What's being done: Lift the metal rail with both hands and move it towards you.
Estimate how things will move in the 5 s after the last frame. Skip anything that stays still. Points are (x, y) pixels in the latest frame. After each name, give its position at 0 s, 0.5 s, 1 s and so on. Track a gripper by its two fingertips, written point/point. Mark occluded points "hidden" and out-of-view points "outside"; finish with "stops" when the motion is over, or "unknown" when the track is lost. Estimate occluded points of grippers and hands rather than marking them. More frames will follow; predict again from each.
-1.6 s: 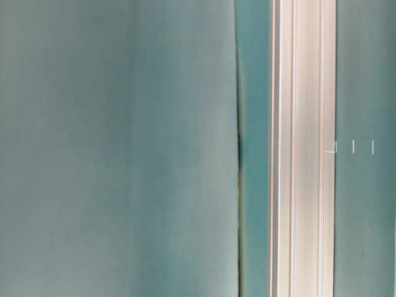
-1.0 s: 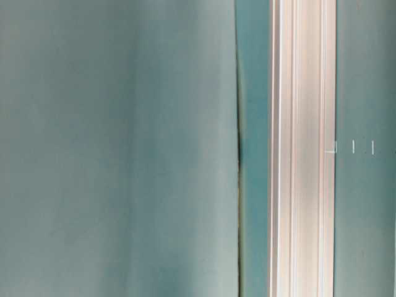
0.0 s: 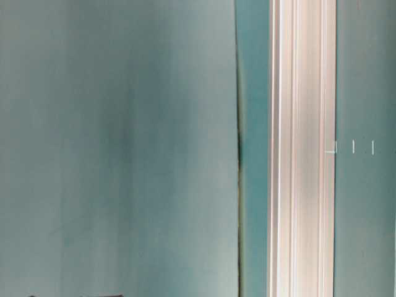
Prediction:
silver metal rail: (301, 150) (301, 150) (301, 150) (301, 150) (301, 150) (301, 150) (301, 150) (300, 150) (279, 151) (181, 153) (67, 158)
left gripper: outside outside (223, 283)/(232, 296) (263, 278)/(291, 295) (286, 273)/(314, 288) (301, 282)/(332, 296) (305, 283)/(333, 294) (307, 283)/(332, 292) (284, 286)/(306, 296) (189, 294)/(207, 296) outside
right gripper: outside outside (215, 27)/(241, 5) (266, 18)/(296, 1) (287, 22)/(317, 7) (299, 24)/(330, 8) (306, 20)/(336, 5) (310, 18)/(335, 6) (292, 17)/(314, 5) (195, 13)/(211, 1) (80, 8)/(95, 0)

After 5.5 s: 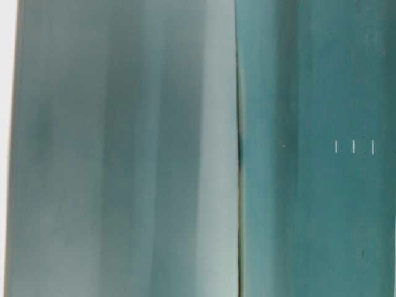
silver metal rail: (2, 148) (2, 148) (4, 148) (14, 145) (66, 143) (163, 142) (225, 145) (286, 148) (339, 151) (349, 153) (353, 152)
left gripper: outside outside outside outside (90, 281)/(101, 291) (179, 282)/(193, 294) (236, 284)/(253, 295) (292, 285)/(314, 296) (341, 287)/(365, 296) (350, 287)/(373, 296) (353, 286)/(377, 296)

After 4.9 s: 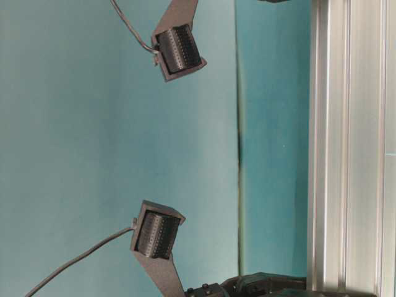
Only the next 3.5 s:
left gripper: (353, 286)/(377, 296) (354, 285)/(378, 296) (354, 285)/(379, 296) (336, 288)/(376, 296) (296, 290)/(333, 296) (211, 290)/(233, 296) (137, 288)/(146, 296) outside
right gripper: outside outside outside outside (301, 1)/(336, 0) (237, 5)/(260, 0) outside outside

